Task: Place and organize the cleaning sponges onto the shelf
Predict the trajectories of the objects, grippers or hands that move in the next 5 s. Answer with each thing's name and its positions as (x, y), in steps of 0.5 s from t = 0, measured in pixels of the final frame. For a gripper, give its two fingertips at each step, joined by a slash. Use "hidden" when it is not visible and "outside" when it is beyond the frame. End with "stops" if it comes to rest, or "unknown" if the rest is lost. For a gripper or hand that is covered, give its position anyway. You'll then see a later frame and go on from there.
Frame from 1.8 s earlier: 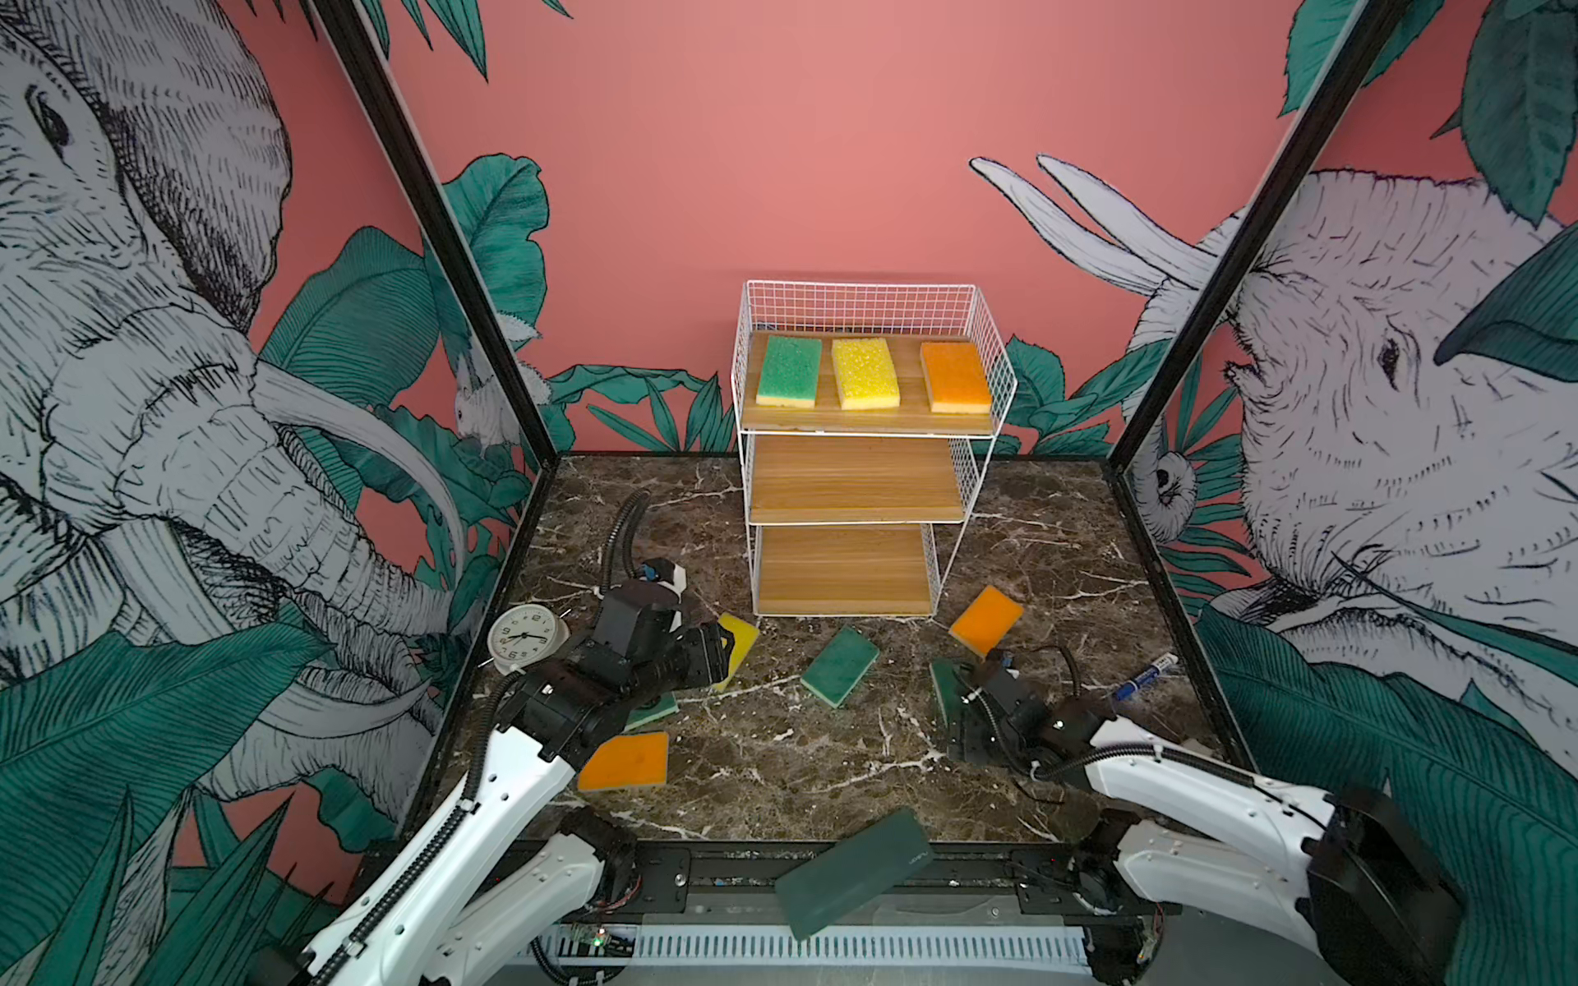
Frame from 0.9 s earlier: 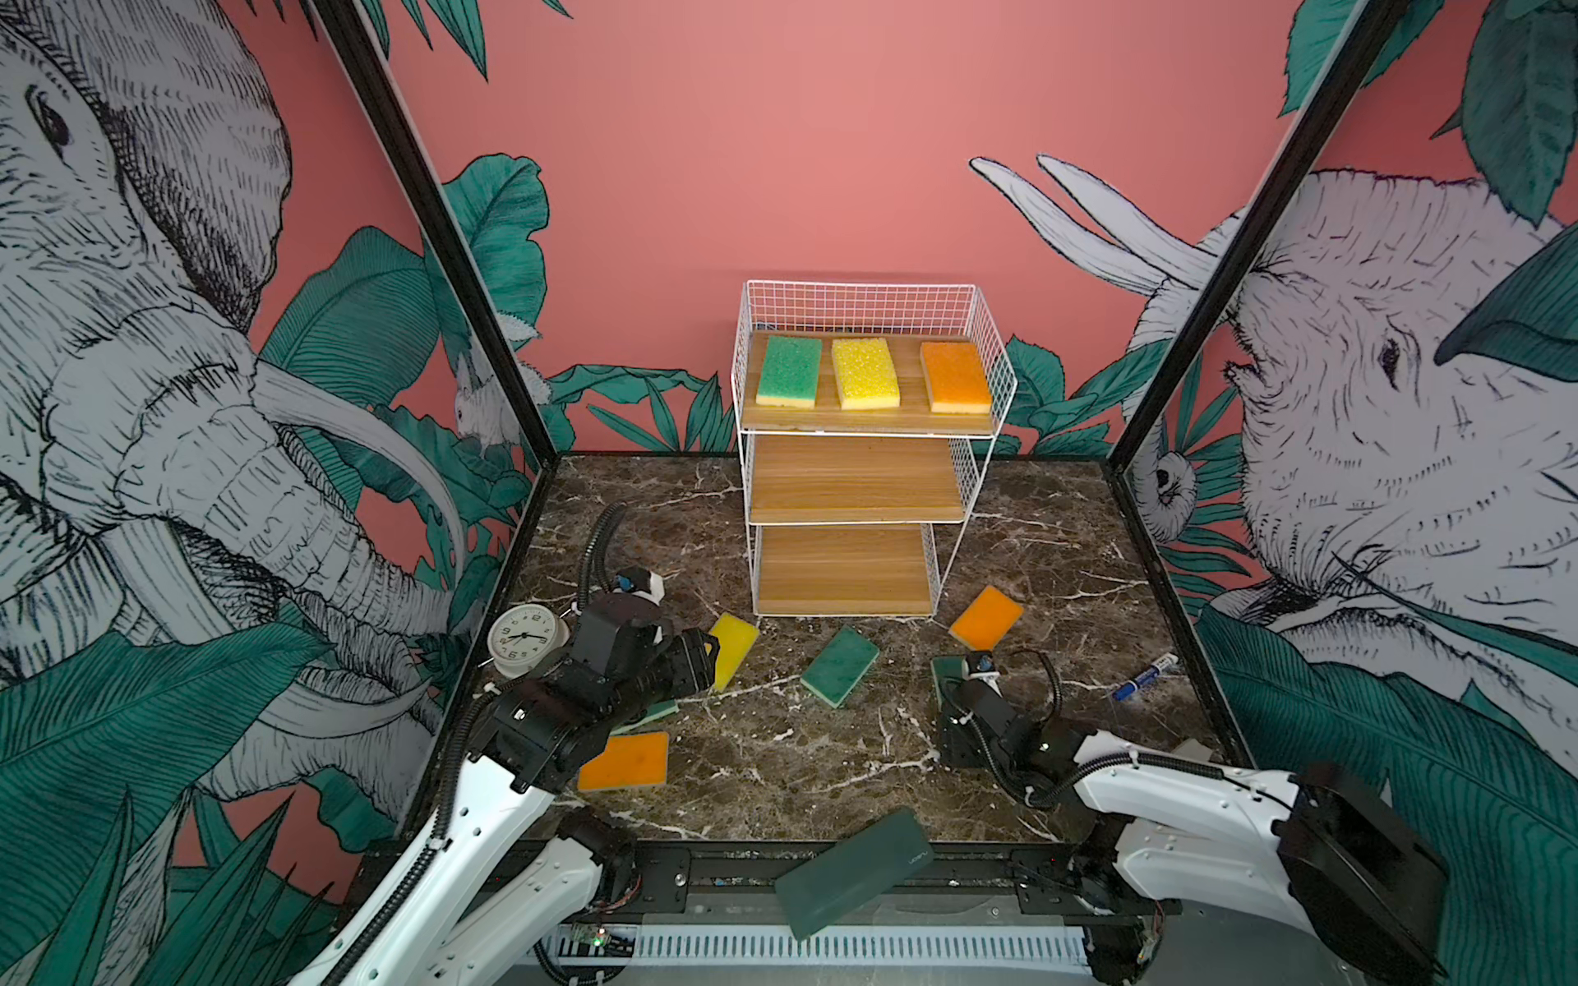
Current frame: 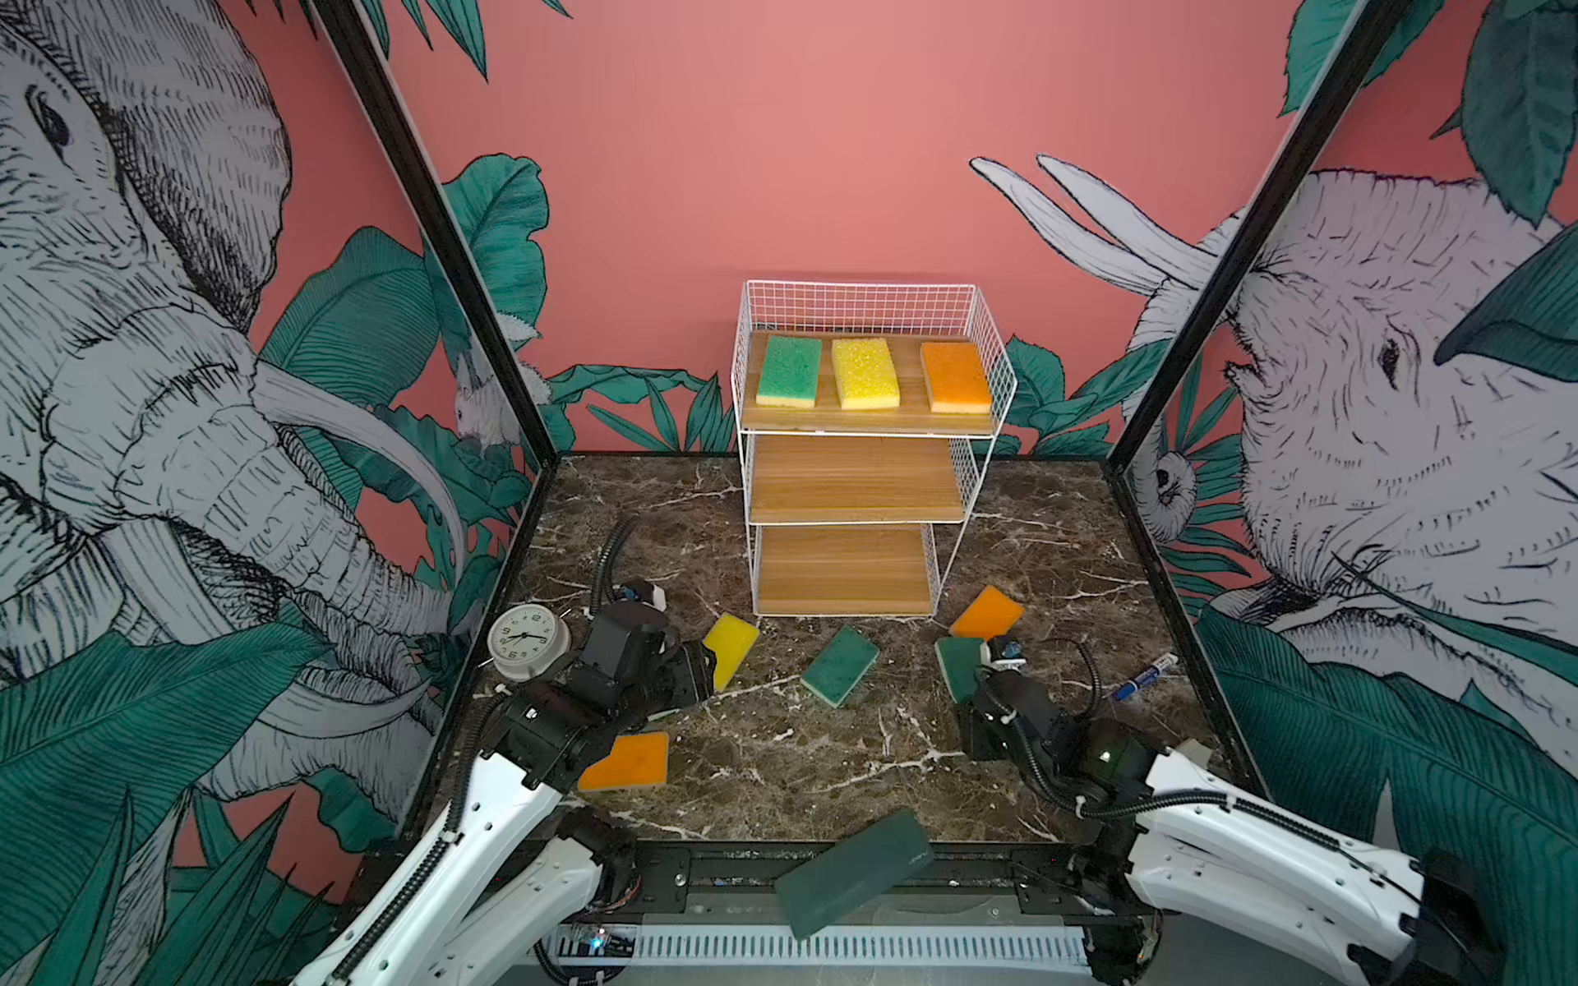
dark green sponge: (962, 668) (949, 601) (930, 540) (928, 525) (926, 510) (925, 494) stops
right gripper: (947, 693)/(991, 683) (934, 631)/(981, 621) (912, 572)/(962, 562) (909, 554)/(959, 546) (905, 537)/(956, 530) (902, 519)/(954, 514) (900, 509)/(954, 504) stops

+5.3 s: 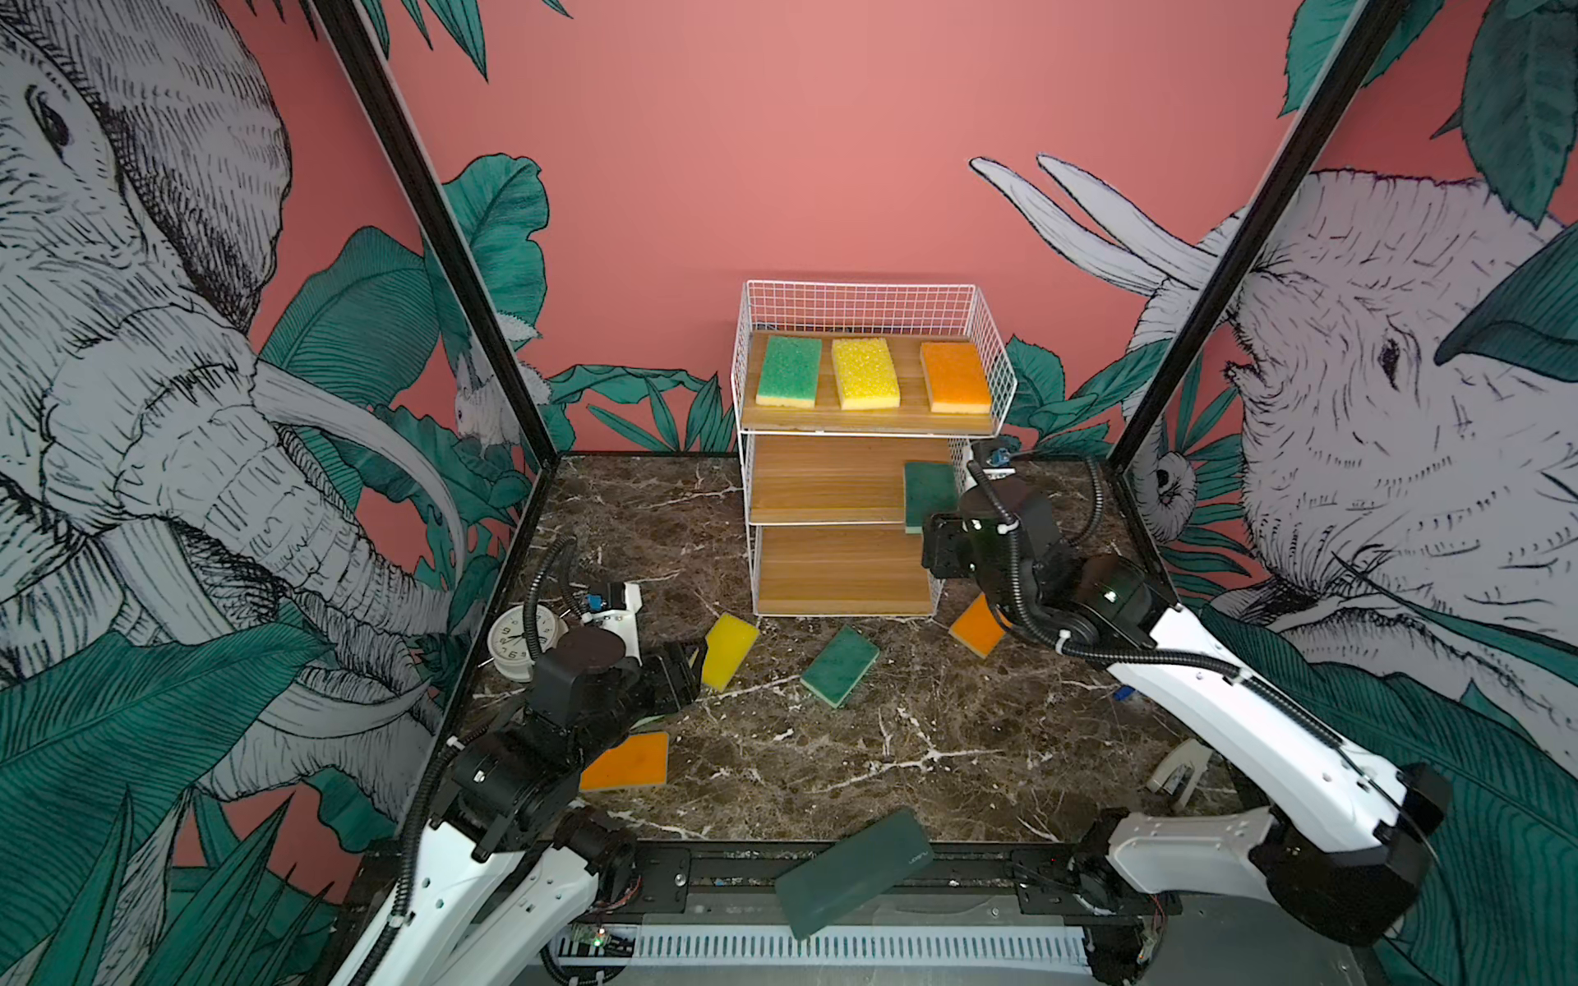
right gripper: (925, 520)/(979, 515) (924, 524)/(969, 519) (923, 528)/(959, 523) (922, 532)/(949, 528) (918, 528)/(937, 525) (915, 524)/(929, 521) (914, 518)/(926, 515) (912, 512)/(925, 510) (911, 507)/(923, 505) (910, 508)/(922, 506) (925, 537)/(937, 534)

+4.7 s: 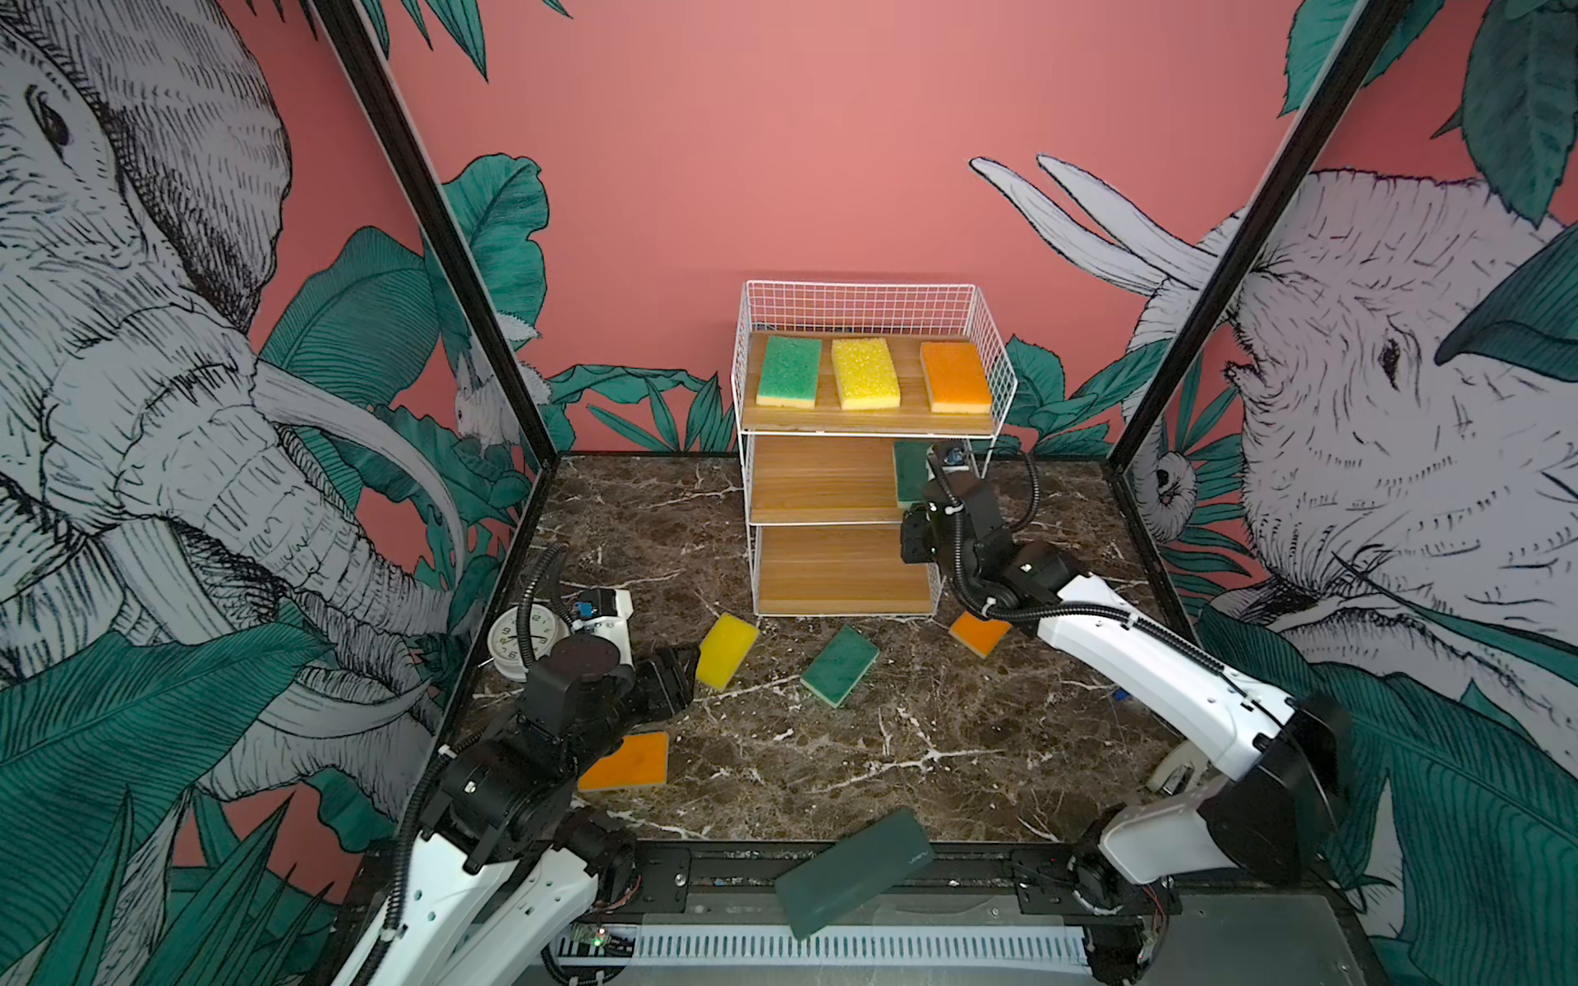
dark green sponge: (838, 663) (838, 663) (838, 663) (838, 663) (838, 663) (840, 663) (843, 664) (846, 666) (843, 664) (839, 657) (838, 625)
left gripper: (698, 648)/(688, 693) (728, 676)/(729, 694) (759, 704)/(770, 696) (789, 732)/(811, 698) (803, 734)/(828, 701) (808, 693)/(846, 699) (809, 675)/(850, 700) (812, 676)/(850, 699) (812, 674)/(849, 696) (809, 666)/(843, 689) (806, 635)/(842, 659)
right gripper: (910, 510)/(922, 508) (935, 555)/(948, 551) (961, 601)/(973, 595) (986, 646)/(999, 638) (997, 669)/(1009, 660) (1003, 675)/(1016, 665) stops

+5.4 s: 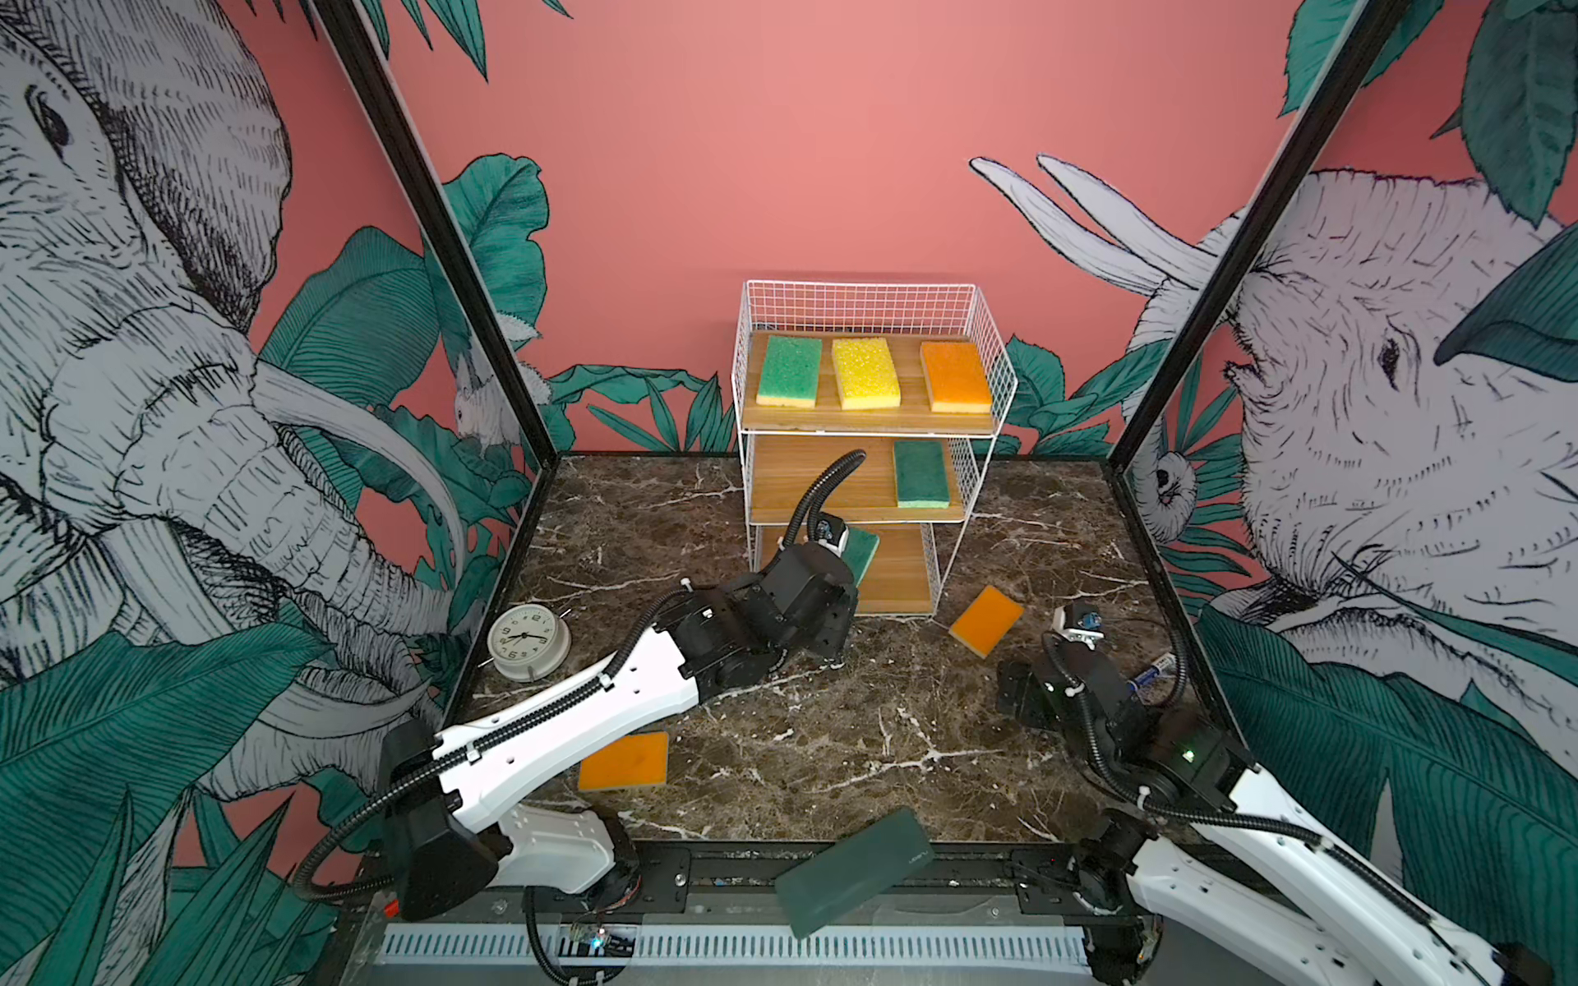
dark green sponge: (846, 560) (855, 525) (862, 504) (859, 497) (854, 501) (853, 501) (853, 502) (853, 503) (857, 492) stops
left gripper: (816, 574)/(858, 592) (825, 544)/(872, 555) (832, 524)/(883, 532) (832, 516)/(883, 522) (825, 521)/(881, 524) (824, 521)/(880, 523) (825, 522)/(880, 524) (826, 523)/(880, 525) (828, 513)/(884, 516) (828, 505)/(890, 508) (827, 504)/(897, 507)

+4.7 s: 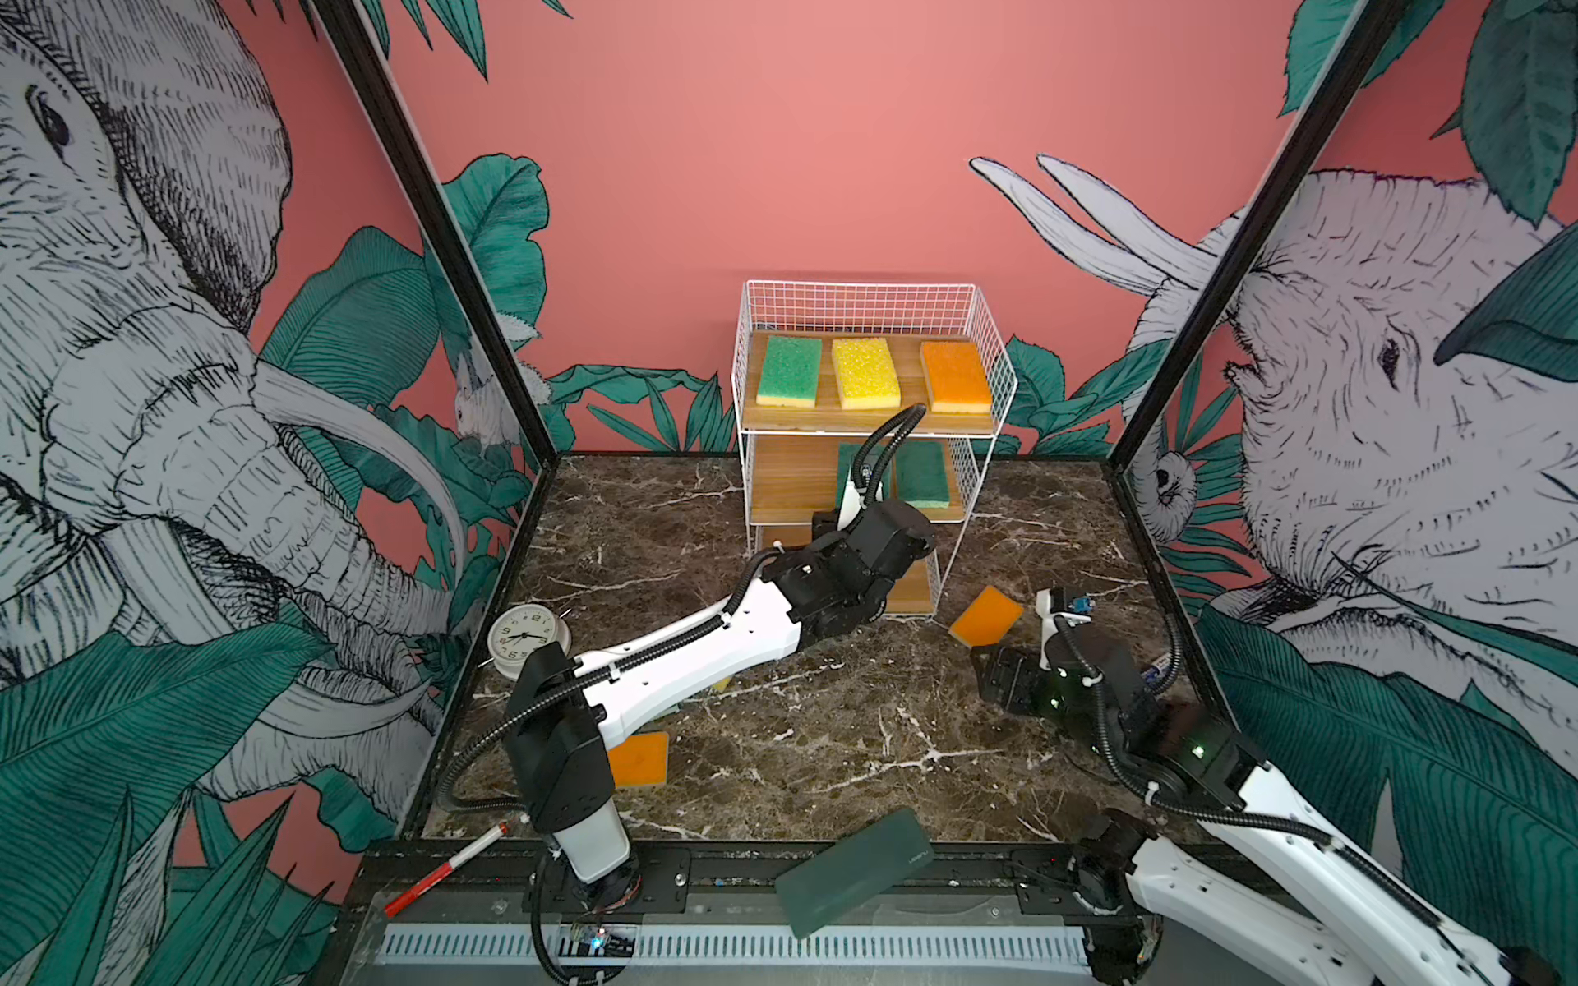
left gripper: (828, 503)/(893, 505) (826, 505)/(900, 508) (824, 505)/(897, 508) (816, 507)/(890, 511) (811, 510)/(885, 515) (821, 510)/(890, 513) (826, 503)/(893, 505) (826, 499)/(890, 502) (826, 496)/(888, 499) (814, 493)/(874, 496) (799, 509)/(849, 511)

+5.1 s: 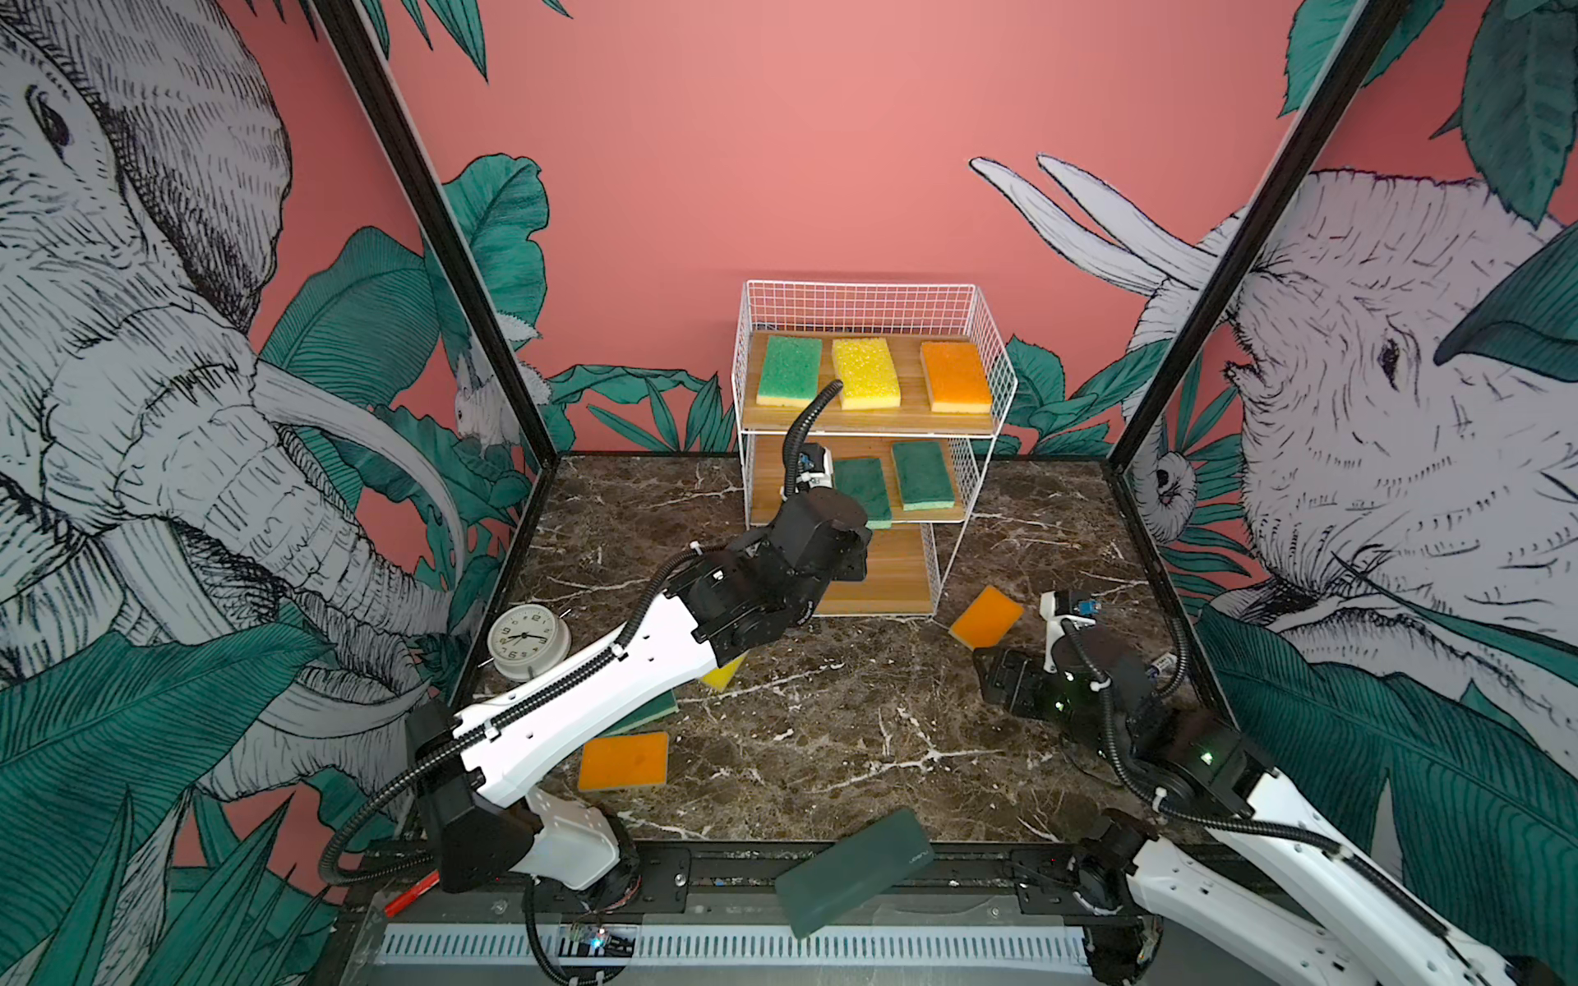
left gripper: (796, 513)/(843, 515) (820, 521)/(851, 522) (840, 528)/(858, 528) (846, 527)/(858, 527) (849, 521)/(861, 521) (853, 515)/(865, 515) (856, 510)/(868, 510) (858, 505)/(870, 505) (857, 508)/(869, 508) (853, 515)/(865, 515) (801, 549)/(814, 549)

